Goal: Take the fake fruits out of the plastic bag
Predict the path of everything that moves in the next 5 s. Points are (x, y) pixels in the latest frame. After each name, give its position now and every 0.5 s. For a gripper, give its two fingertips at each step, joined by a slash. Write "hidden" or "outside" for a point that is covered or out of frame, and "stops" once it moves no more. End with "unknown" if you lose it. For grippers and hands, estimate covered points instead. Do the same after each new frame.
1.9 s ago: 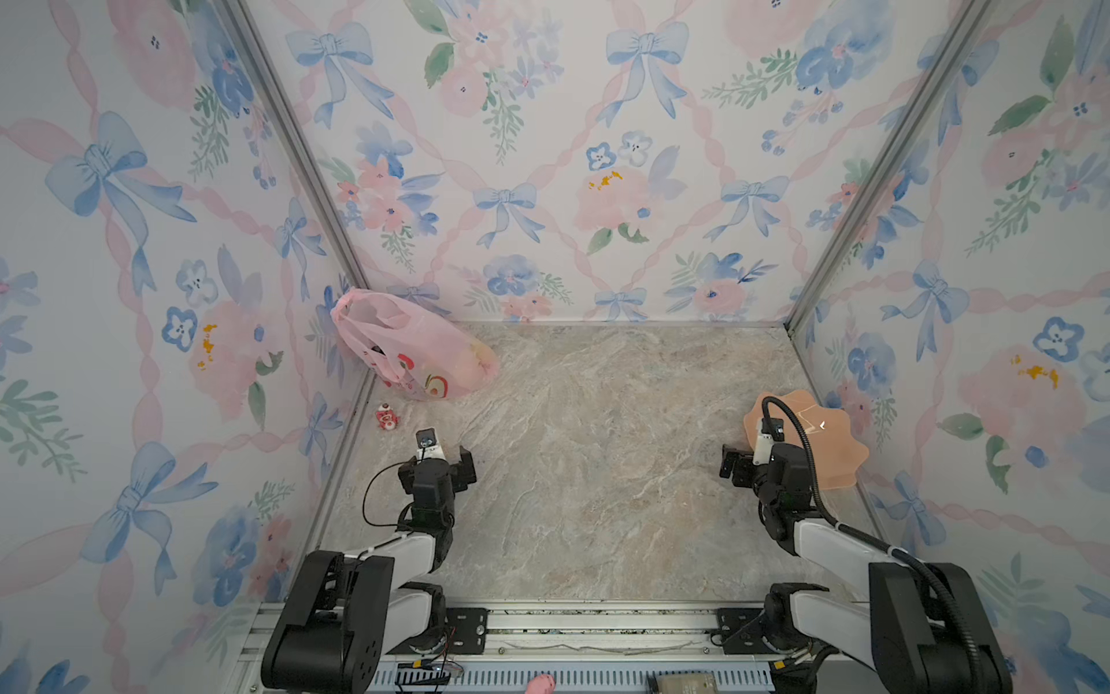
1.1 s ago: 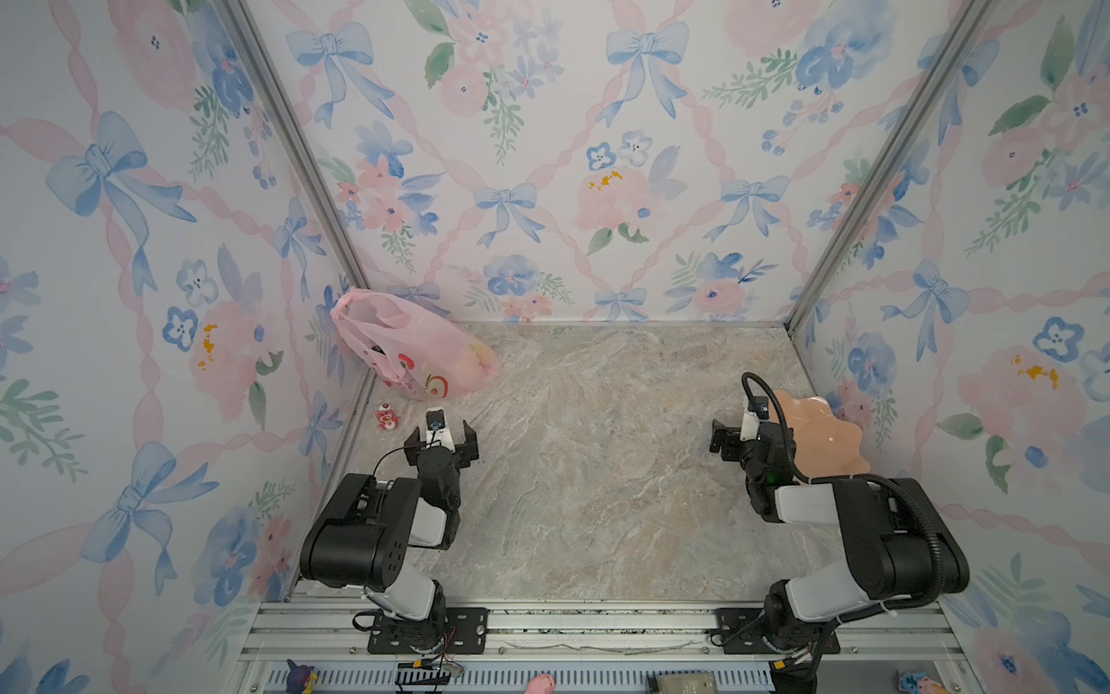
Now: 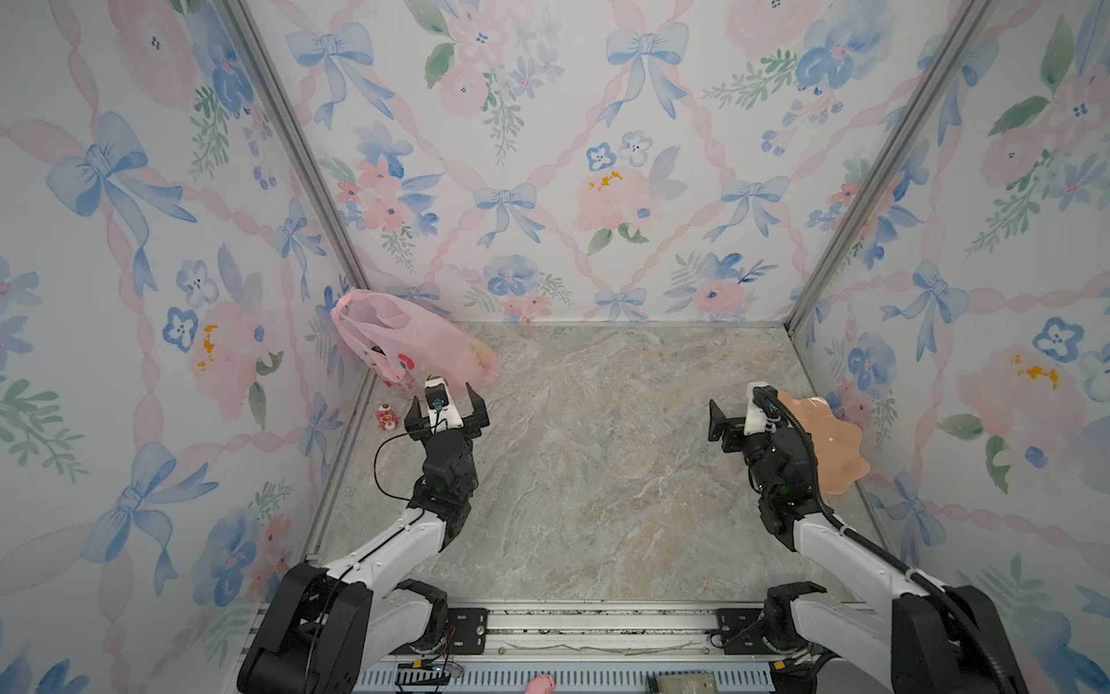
pink plastic bag: (414, 347) (414, 347) (414, 347) (416, 346) (423, 334) (510, 333) (604, 351) (641, 361) (644, 370) stops
robot's left gripper: (421, 397)/(469, 386) (420, 377)/(463, 359) (380, 351)/(419, 325) (389, 332)/(408, 316) (457, 316)/(458, 316) (550, 301)/(551, 301) (675, 338)/(676, 339) (657, 350)/(695, 364) (574, 314)/(624, 326) (578, 323)/(617, 329) (579, 319)/(587, 319)
robot's right gripper: (710, 403)/(755, 399) (754, 389)/(797, 403) (724, 404)/(761, 418) (712, 402)/(751, 412) (715, 407)/(755, 418) (720, 409)/(761, 422) (722, 412)/(763, 427) (722, 410)/(763, 424) (710, 407)/(751, 417) (697, 412)/(739, 418) (660, 376)/(704, 381)

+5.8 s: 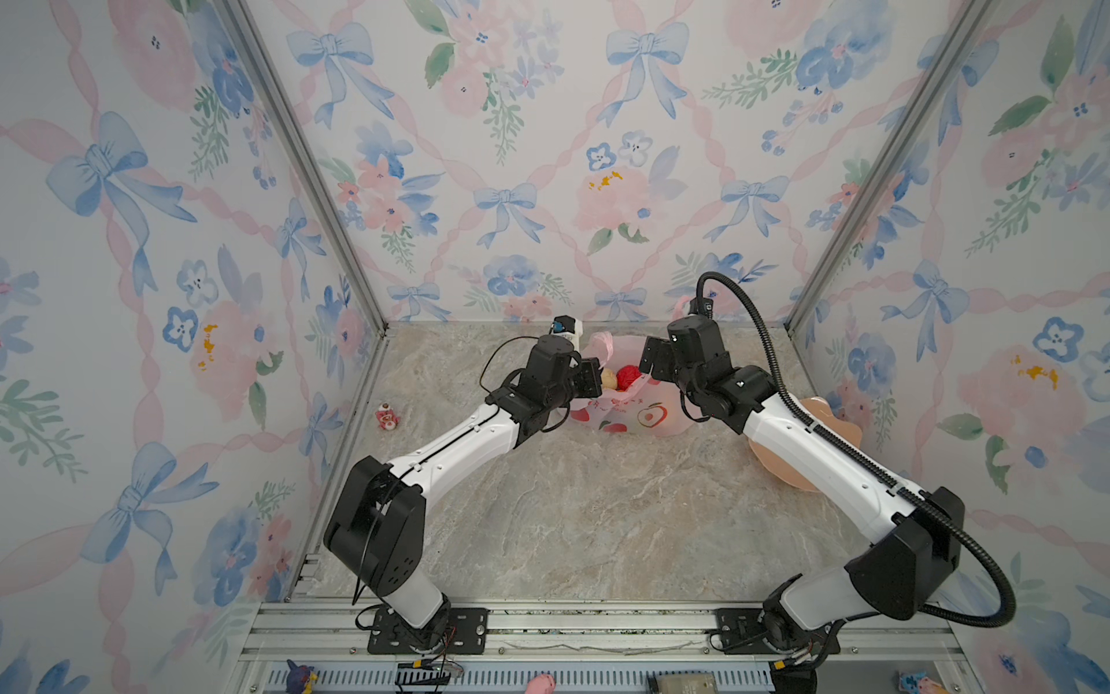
pink plastic bag: (638, 380) (640, 382) (641, 383) (634, 378) (614, 359) (600, 379) (603, 383) (598, 395) (592, 407) (596, 387) (607, 374)
fake orange: hidden hidden hidden hidden hidden (597, 378) (597, 385) (586, 399) (571, 420) hidden (573, 367)
bumpy green fake fruit: hidden hidden hidden hidden hidden (621, 384) (620, 389) (610, 397) (597, 409) hidden (635, 376)
robot's left gripper: (602, 367)/(603, 367) (605, 377)/(605, 377) (602, 374)/(603, 374) (575, 362)/(575, 362) (553, 303)/(553, 303) (548, 406)/(548, 405) (520, 416)/(545, 403) (505, 400)/(543, 395) (525, 410)/(536, 408) (564, 311)/(565, 311) (541, 363)/(542, 362)
robot's right gripper: (649, 345)/(695, 354) (669, 340)/(714, 351) (676, 341)/(708, 348) (702, 350)/(702, 351) (665, 301)/(666, 302) (668, 388)/(668, 389) (672, 382)/(672, 382) (662, 382)/(662, 383) (656, 381)/(657, 381) (673, 328)/(674, 328) (674, 392)/(675, 392)

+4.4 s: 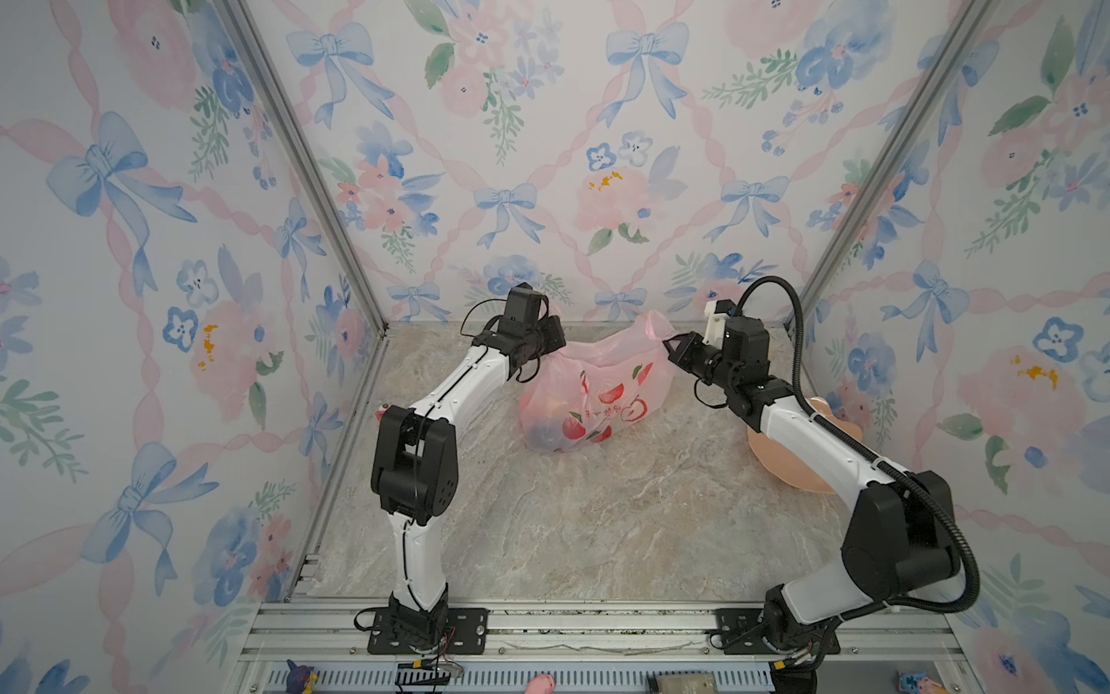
pink plastic bag: (593, 390) (607, 371) (605, 383) (610, 382) (611, 382) (616, 383) (613, 385) (612, 383) (615, 381) stops
red fake fruit: hidden (619, 363) hidden hidden hidden hidden hidden hidden hidden (586, 371) (585, 370)
fake orange: hidden (565, 364) (602, 378) (602, 376) (602, 377) (605, 378) (601, 378) (597, 380) (586, 383) stops
bumpy green fake fruit: hidden (636, 373) (628, 389) (628, 389) (628, 389) (630, 392) (627, 394) (625, 389) (615, 381) (609, 378) hidden
robot's left gripper: (559, 335)/(559, 335) (546, 339)/(547, 339) (534, 386)/(557, 376) (517, 396)/(554, 385) (521, 383)/(560, 377) (562, 413)/(597, 407) (555, 397)/(585, 386) (561, 390)/(567, 388) (547, 384)/(548, 383) stops
robot's right gripper: (665, 340)/(666, 340) (678, 372)/(678, 373) (663, 394)/(663, 394) (656, 386)/(656, 386) (654, 387)/(654, 387) (649, 387)/(649, 387) (643, 392)/(643, 392) (654, 388)/(654, 389) (682, 377)/(682, 378) (665, 373)/(696, 384) (650, 361)/(693, 352)

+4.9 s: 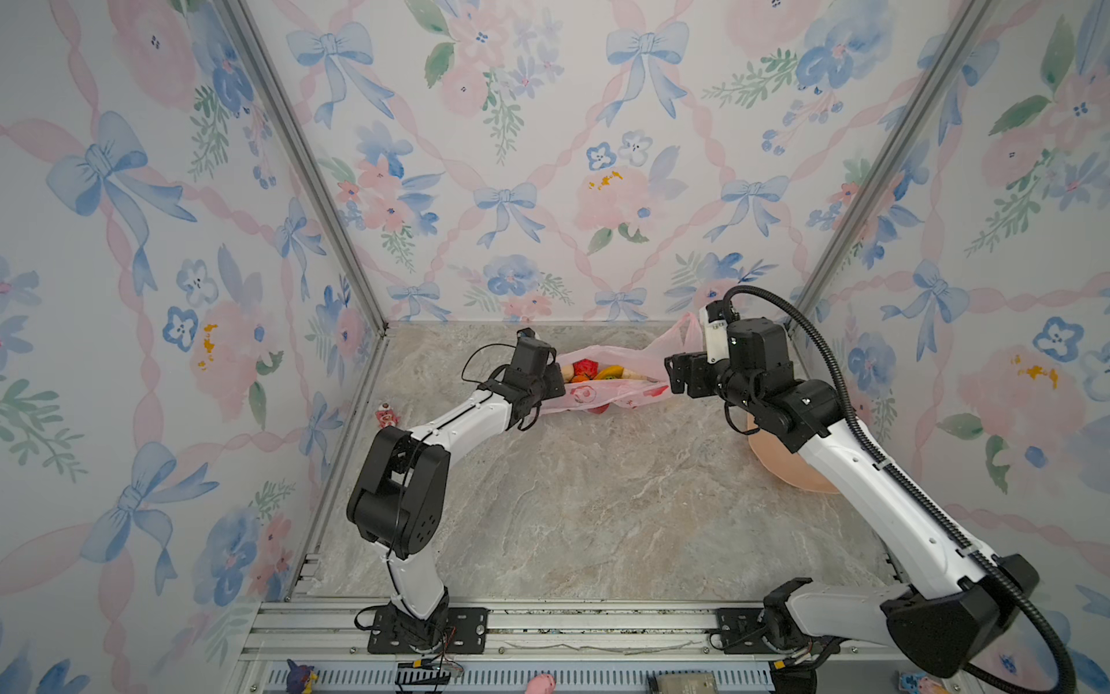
pink plastic bag: (623, 375) (617, 376) (608, 383) (597, 387) (613, 385) (613, 386) (614, 387) (615, 387) (617, 390) (615, 389) (605, 392)
red fake fruit: (585, 370) (585, 371) (586, 375) hidden (605, 378) (602, 378) (600, 378) (602, 378) hidden (602, 380) (597, 384)
fake orange: (581, 380) (581, 380) (581, 383) (581, 387) hidden (590, 399) (590, 399) hidden hidden (593, 401) (581, 398)
bumpy green fake fruit: hidden hidden (607, 382) (605, 383) hidden (619, 401) (621, 401) (622, 402) hidden (621, 404) (621, 403)
robot's left gripper: (554, 378)/(554, 378) (554, 381)/(555, 381) (555, 391)/(555, 391) (549, 396)/(550, 395) (546, 395)/(547, 395) (564, 403)/(566, 403) (554, 402)/(586, 408) (567, 371)/(604, 380) (600, 380)/(635, 390) (559, 361)/(599, 374) (550, 382)/(560, 383)
robot's right gripper: (668, 361)/(711, 357) (630, 380)/(668, 368) (632, 370)/(671, 355) (637, 376)/(653, 369) (669, 352)/(670, 352) (653, 348)/(653, 349) (642, 365)/(643, 365) stops

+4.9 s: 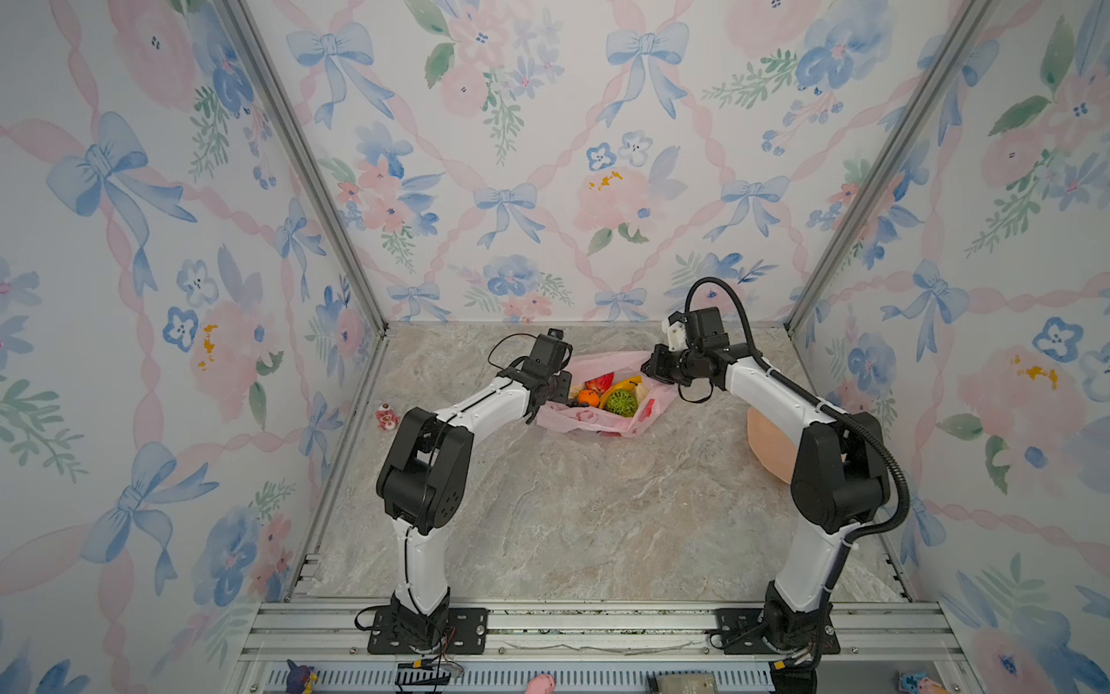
pink plastic bag: (607, 392) (588, 390) (595, 389) (596, 393) (591, 403) (590, 386) stops
red fake fruit: (598, 385) (590, 378) (586, 378) (588, 382) hidden hidden (589, 375) (589, 376) (588, 378) (584, 377) (578, 375)
fake orange: (586, 399) (546, 394) (578, 397) (579, 399) (581, 404) (580, 399) (579, 396) (577, 397) stops
robot's left gripper: (546, 380)/(564, 383) (537, 388)/(538, 388) (549, 388)/(550, 388) (554, 393)/(555, 393) (533, 399)/(534, 398) (535, 379)/(535, 379) (534, 376)/(559, 370) (536, 376)/(572, 367) (530, 418)/(565, 403) (541, 411)/(551, 404) (529, 409)/(529, 408)
robot's right gripper: (642, 368)/(642, 369) (633, 353)/(633, 353) (627, 347)/(660, 351) (625, 376)/(665, 370) (658, 408)/(667, 408) (654, 375)/(655, 376) (636, 375)/(637, 376) (630, 380)/(630, 380) (628, 382)/(628, 382) (624, 391)/(624, 392) (645, 371)/(645, 371)

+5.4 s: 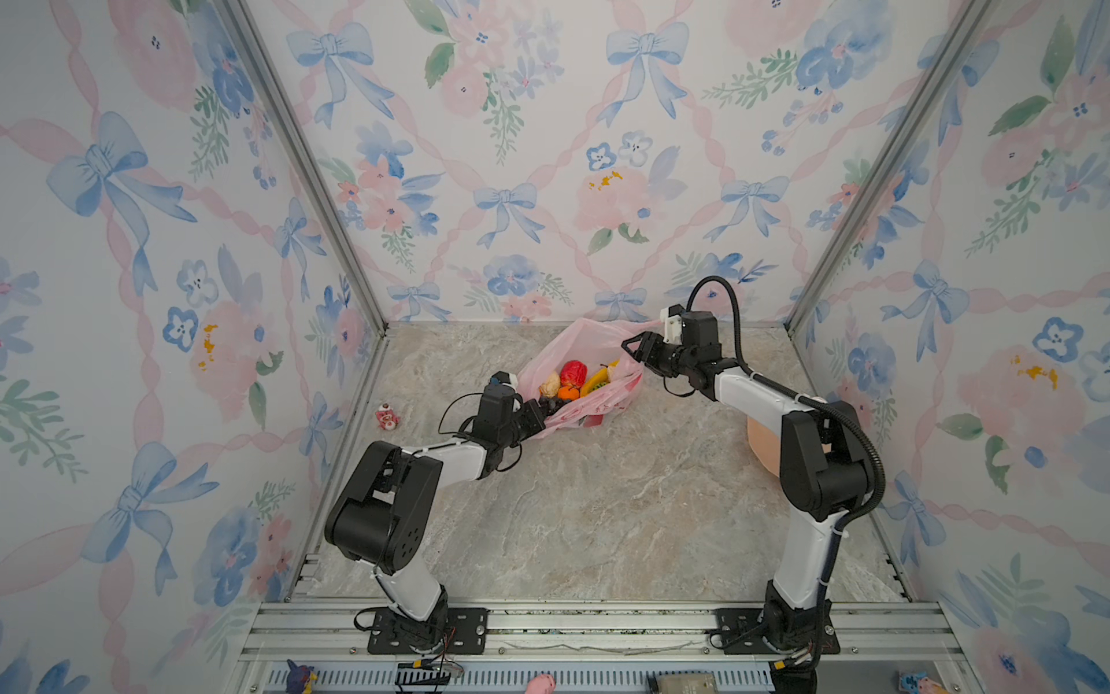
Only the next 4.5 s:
pink plastic bag: (585, 375) (581, 376) (588, 382) (590, 385) (585, 384) (579, 383) (574, 384) (574, 387) (565, 382) (557, 385)
robot's left gripper: (545, 412)/(545, 412) (554, 415)/(555, 414) (534, 420)/(549, 412) (528, 397)/(549, 386) (512, 401)/(513, 400) (522, 398)/(522, 397) (531, 401)/(532, 401) (525, 403)/(526, 403) (504, 397)/(504, 397) (517, 397)/(518, 397)
robot's right gripper: (624, 343)/(638, 353) (610, 374)/(643, 381) (642, 398)/(643, 398) (633, 403)/(634, 404) (636, 398)/(636, 399) (622, 387)/(641, 395) (608, 366)/(643, 362) (637, 385)/(642, 384) (620, 381)/(620, 381) (604, 386)/(605, 386)

